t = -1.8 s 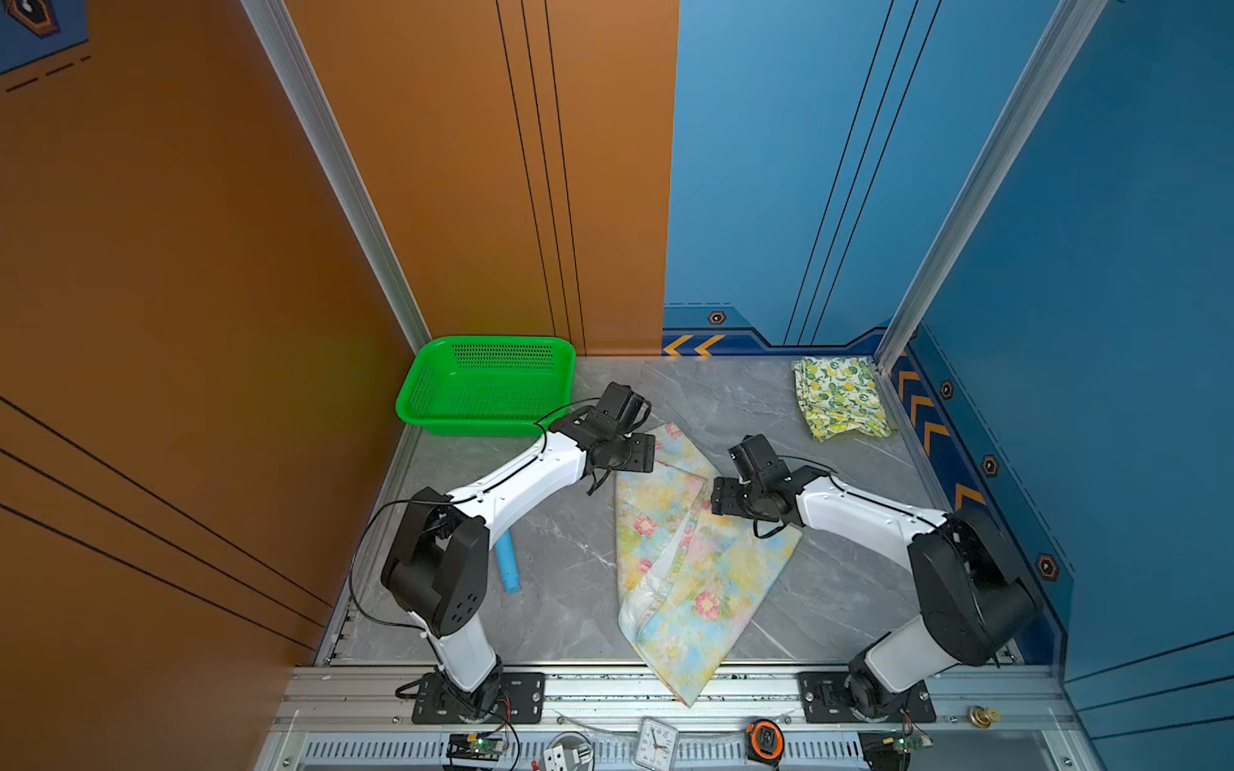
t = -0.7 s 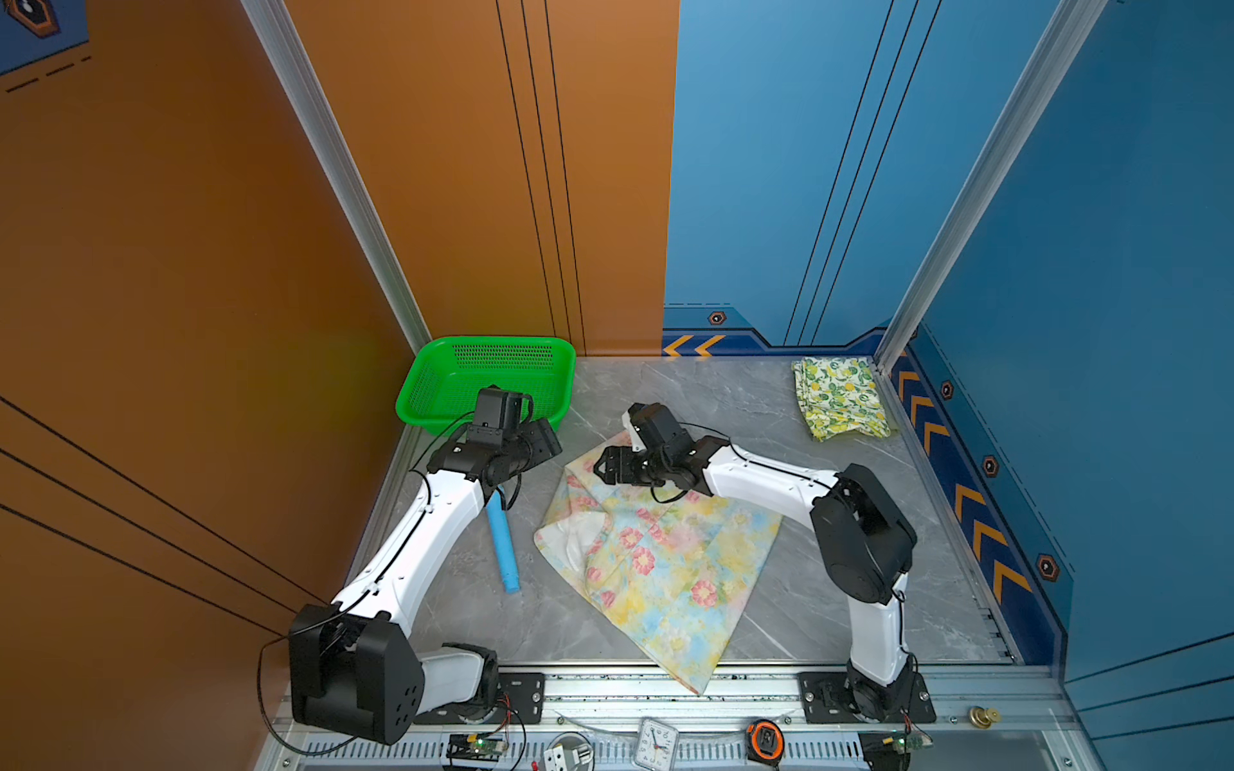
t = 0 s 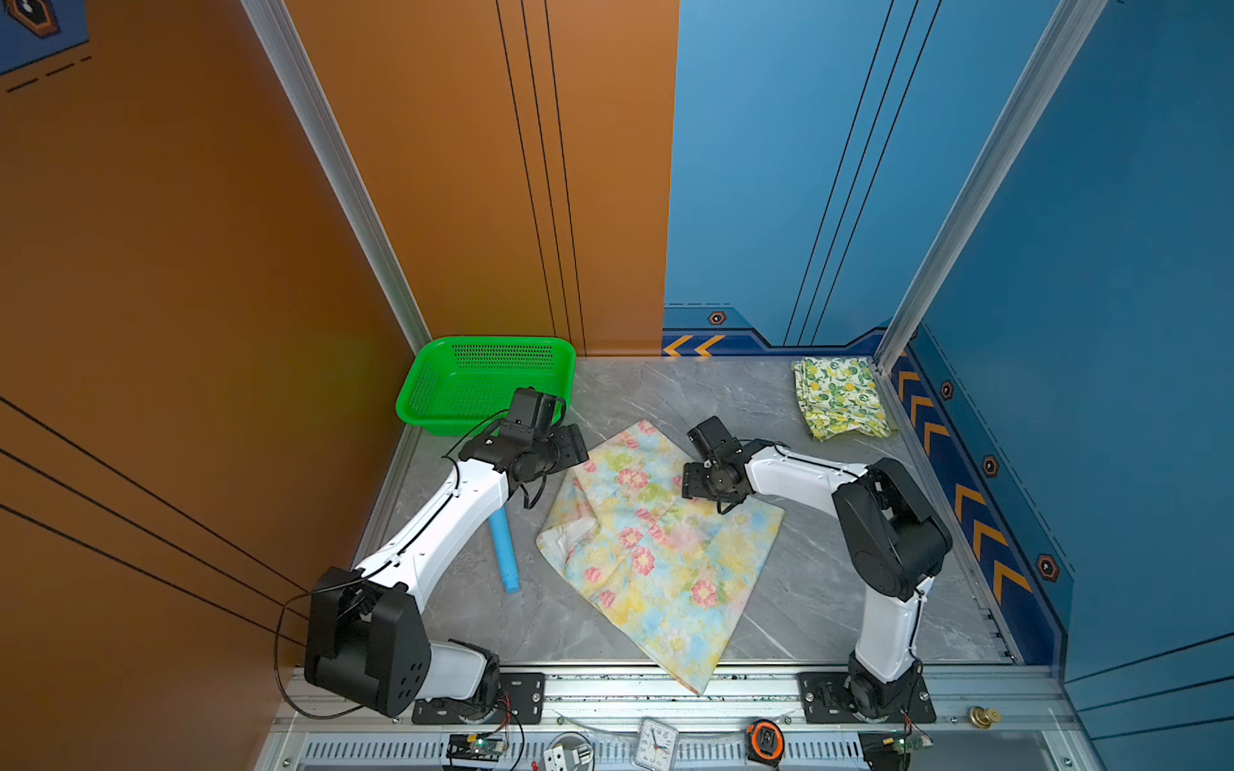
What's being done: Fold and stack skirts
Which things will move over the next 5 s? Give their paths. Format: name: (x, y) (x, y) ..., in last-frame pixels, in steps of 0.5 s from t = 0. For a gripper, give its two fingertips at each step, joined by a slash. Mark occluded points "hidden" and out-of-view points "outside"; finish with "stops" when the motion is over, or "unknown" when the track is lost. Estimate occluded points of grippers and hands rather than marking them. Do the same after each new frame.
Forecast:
pastel floral skirt: (661, 549) (689, 509) (694, 501) (691, 501) (685, 500) (681, 499) (681, 499) (698, 485) (708, 476) stops
robot's left gripper: (549, 459)/(585, 446) (560, 458)/(597, 448) (612, 467)/(646, 467) (608, 476)/(639, 481) (547, 468)/(580, 471) (570, 468)/(604, 474) (575, 477)/(608, 483) (580, 476)/(615, 481) (576, 493)/(610, 498) (566, 512)/(599, 509) (584, 513)/(584, 513)
robot's right gripper: (686, 487)/(719, 491) (695, 440)/(726, 444) (727, 439)/(761, 444) (724, 478)/(758, 482) (728, 477)/(761, 481) (770, 474)/(801, 488) (768, 484)/(785, 495) (781, 433)/(789, 437) (803, 477)/(834, 492) (808, 521)/(829, 532) (812, 509)/(812, 509)

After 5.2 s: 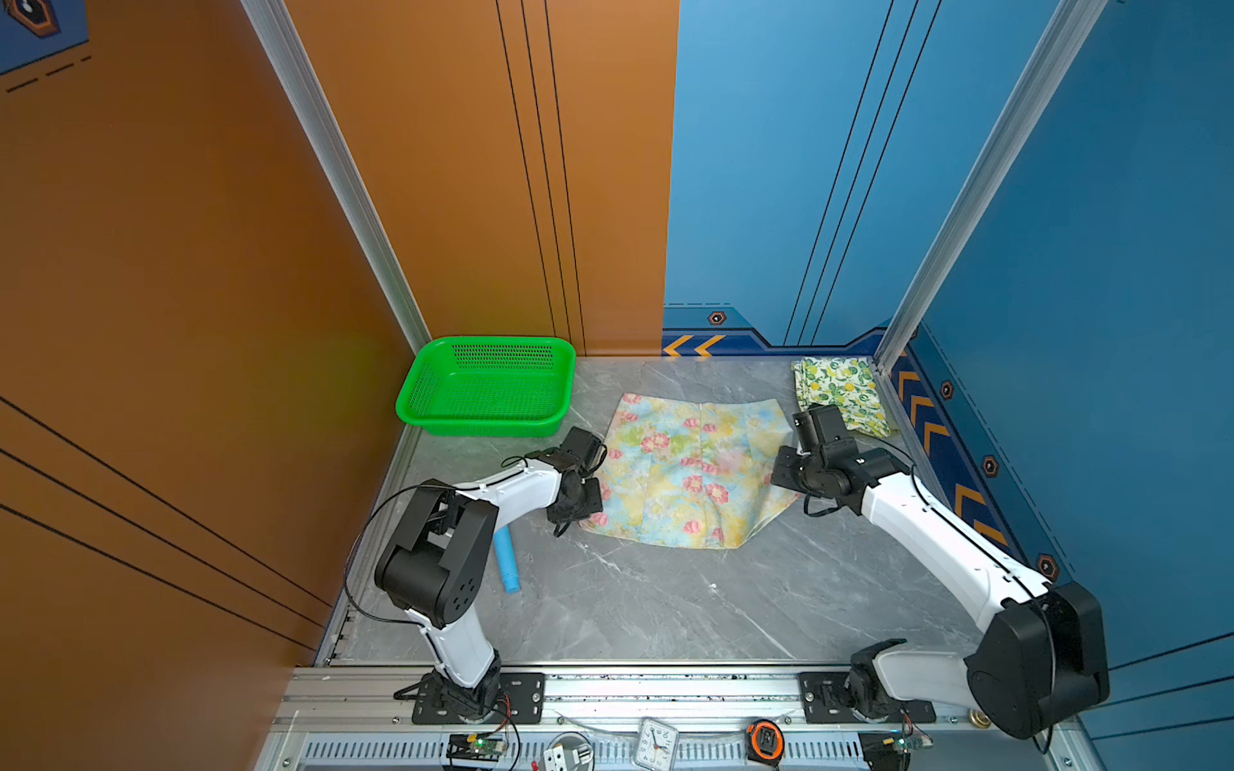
pastel floral skirt: (694, 472) (657, 468) (661, 480) (687, 481) (712, 483) (724, 481) (690, 486) stops
robot's left gripper: (586, 512)/(586, 512) (590, 512)/(590, 512) (612, 521)/(612, 521) (698, 542)/(733, 552) (627, 474)/(659, 471) (585, 476)/(618, 469) (573, 481)/(606, 473) (603, 512)/(629, 508) (620, 511)/(621, 511) (619, 508)/(620, 508) (608, 491)/(608, 491)
robot's right gripper: (784, 471)/(785, 471) (622, 485)/(622, 485) (711, 434)/(750, 450) (804, 436)/(845, 466) (761, 483)/(805, 502) (696, 473)/(738, 472) (666, 486)/(700, 466) (720, 442)/(757, 442) (793, 483)/(823, 499) (787, 503)/(800, 515) (785, 505)/(785, 505)

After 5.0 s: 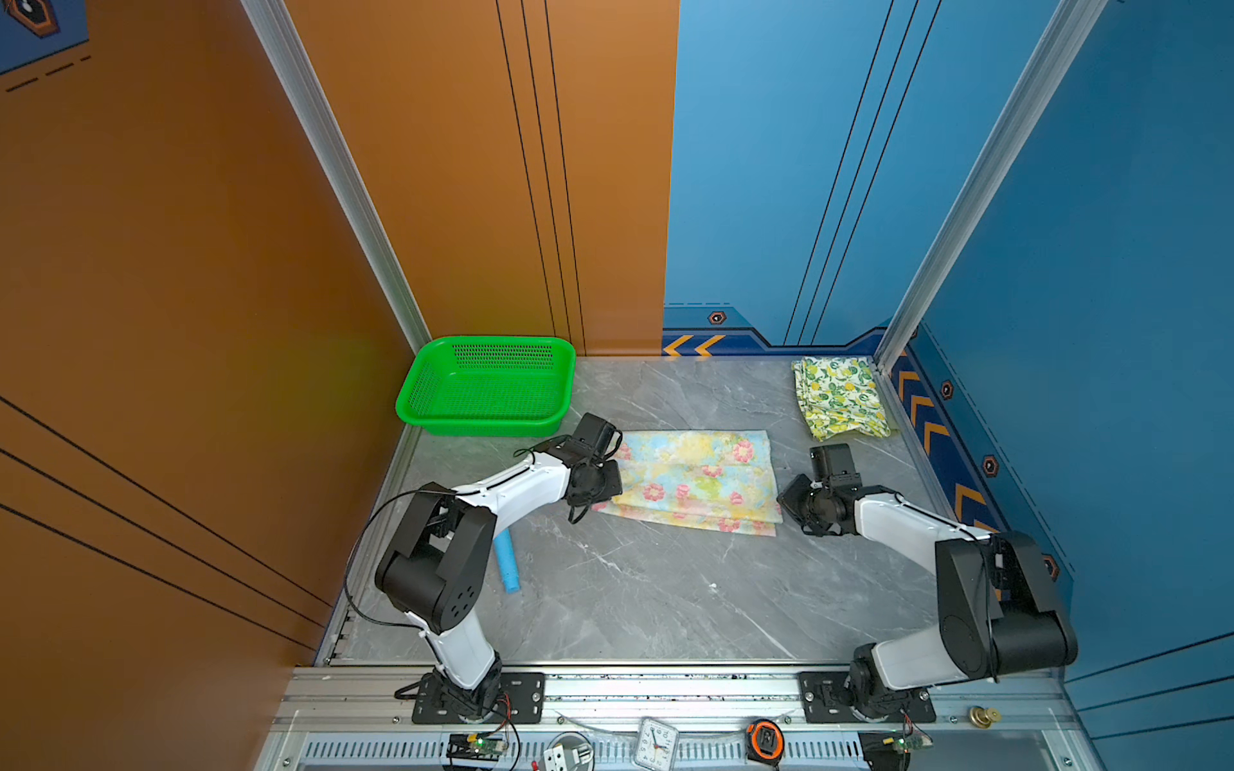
robot's left gripper: (608, 491)/(608, 491) (599, 484)/(600, 484) (599, 486)/(600, 486) (599, 485)/(600, 485) (593, 476)/(594, 475) (584, 500)/(592, 497) (575, 496)/(603, 487) (580, 493)/(607, 485) (598, 485)/(598, 485) (597, 475)/(597, 475) (616, 454)/(617, 454)
robot's right gripper: (785, 505)/(785, 505) (774, 500)/(789, 511) (759, 519)/(775, 530) (762, 508)/(762, 508) (762, 493)/(762, 493) (756, 523)/(775, 533) (757, 508)/(783, 523) (750, 502)/(774, 515) (749, 493)/(770, 507) (752, 482)/(768, 493) (743, 486)/(743, 487)

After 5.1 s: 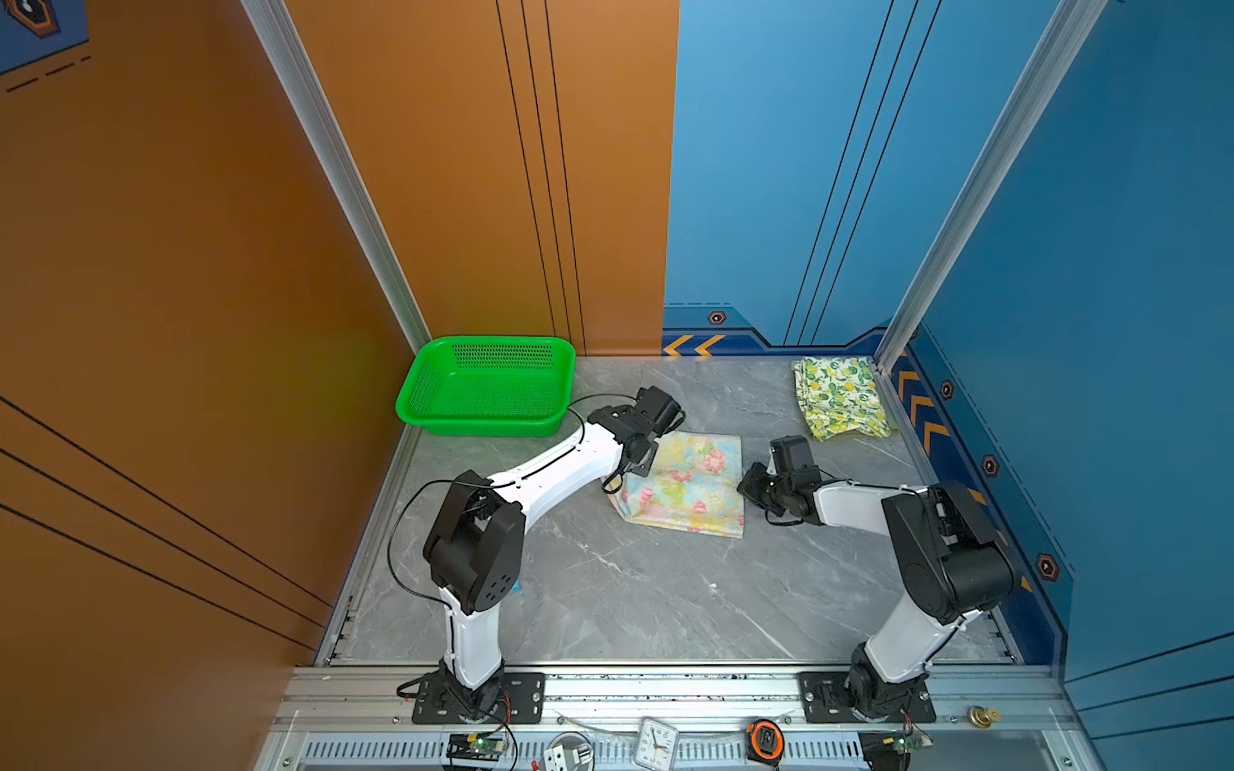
robot's left gripper: (623, 453)/(624, 453) (691, 467)/(691, 467) (716, 473)/(727, 480) (702, 450)/(735, 464) (604, 482)/(634, 477) (618, 502)/(640, 497) (636, 505)/(636, 505) (637, 504)/(638, 504) (635, 504)/(635, 504) (632, 503)/(649, 499) (677, 476)/(701, 483)
robot's right gripper: (740, 487)/(740, 487) (719, 483)/(719, 483) (717, 478)/(723, 485) (731, 477)/(754, 493) (694, 472)/(726, 469) (674, 476)/(706, 464) (644, 470)/(677, 455) (640, 464)/(674, 450) (689, 427)/(724, 418) (719, 422)/(754, 420) (745, 467)/(768, 480)

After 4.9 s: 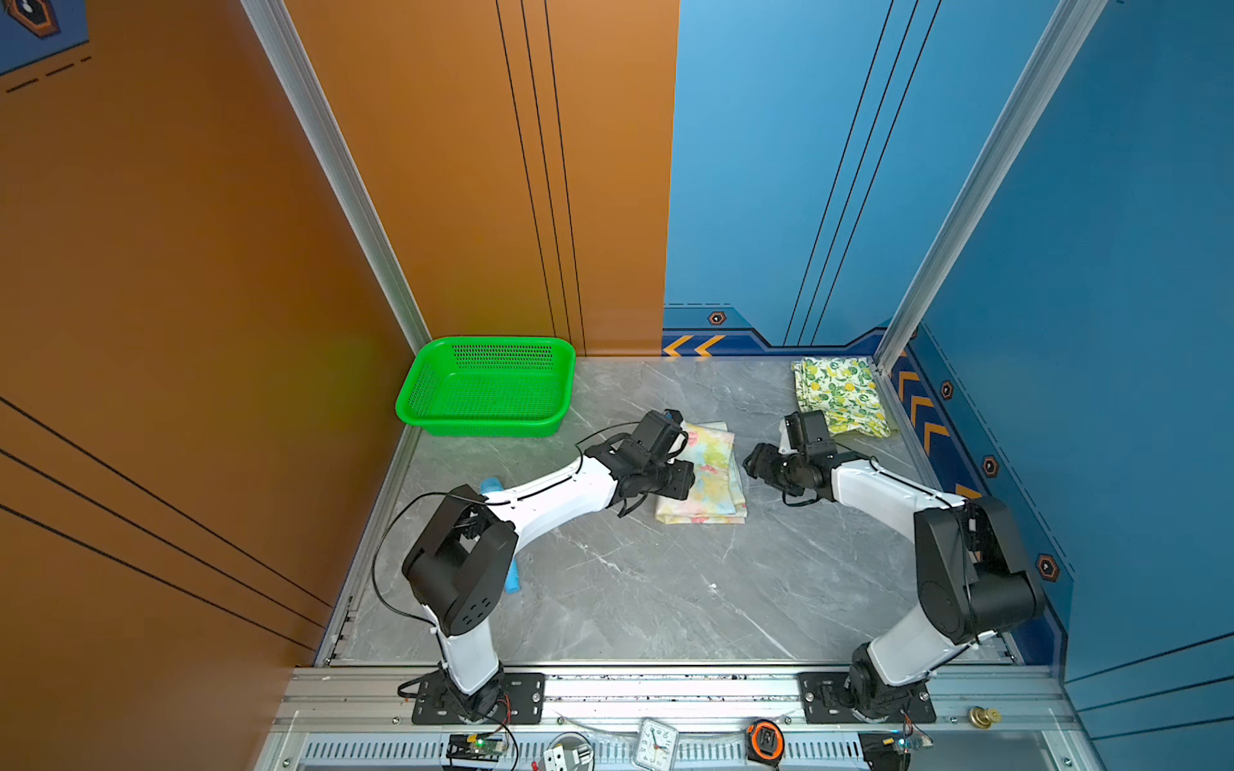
pastel floral skirt: (700, 476) (702, 474) (700, 474) (700, 474) (694, 472) (690, 470) (686, 470) (683, 474) (682, 475) (681, 478) (682, 498)
robot's left gripper: (670, 476)/(694, 482) (666, 491)/(691, 503) (707, 504)/(729, 526) (718, 507)/(722, 510) (717, 494)/(717, 494) (720, 489)/(720, 489) (718, 510)/(718, 510) (720, 512)/(720, 512) (719, 511)/(720, 511) (714, 502)/(727, 508) (676, 459)/(700, 463)
robot's right gripper: (744, 464)/(768, 475) (749, 484)/(766, 497) (748, 483)/(760, 494) (743, 489)/(748, 495) (739, 494)/(739, 495) (731, 496)/(731, 496) (727, 485)/(733, 495) (725, 479)/(732, 492) (723, 484)/(729, 493) (723, 493)/(724, 494) (722, 510)/(722, 510)

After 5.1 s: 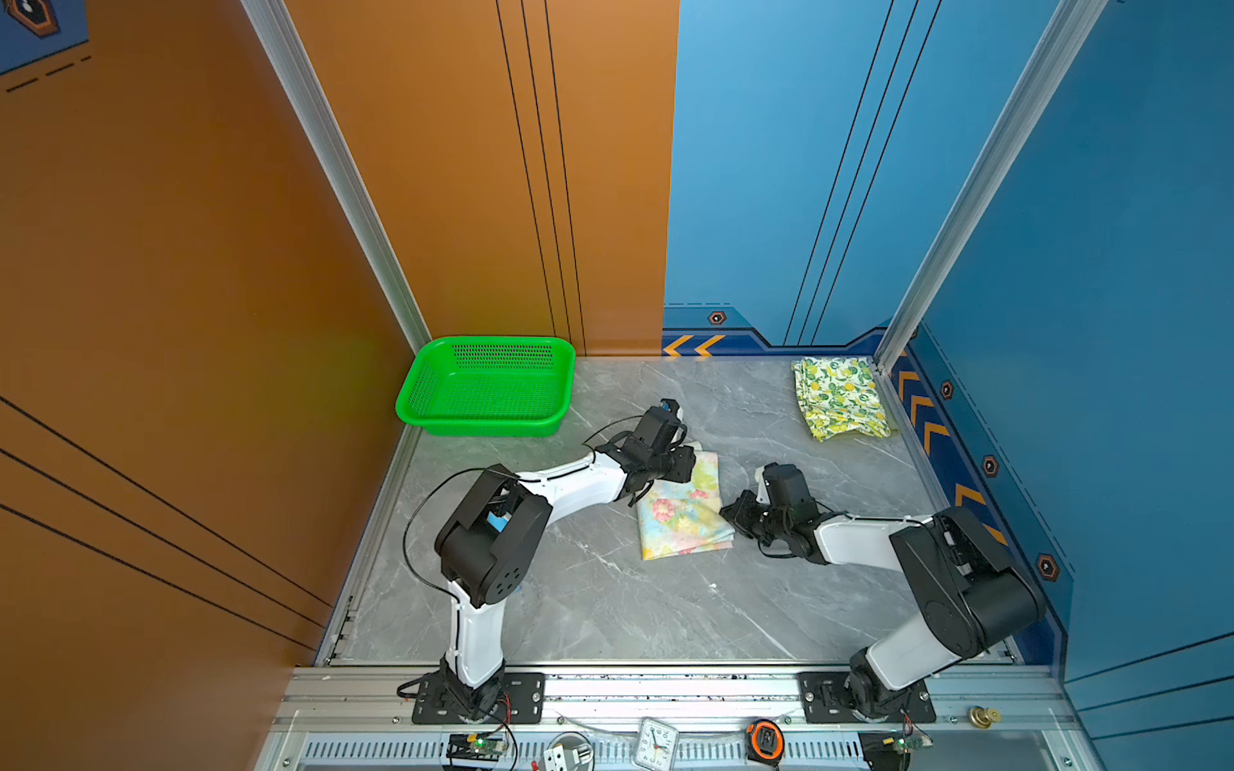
robot's left gripper: (673, 458)/(697, 461) (670, 466)/(692, 470) (672, 483)/(696, 487) (664, 513)/(687, 516) (660, 543)/(685, 548) (690, 471)/(715, 476) (693, 463)/(716, 465) (684, 454)/(709, 457) (657, 488)/(681, 494) stops
robot's right gripper: (722, 514)/(723, 514) (728, 519)/(728, 520) (727, 514)/(727, 515) (727, 514)/(728, 514) (728, 514)/(728, 514) (733, 514)/(733, 515) (731, 514)/(732, 514) (726, 511)/(726, 512) (715, 510)/(716, 510) (717, 487)/(740, 499) (701, 473)/(719, 484)

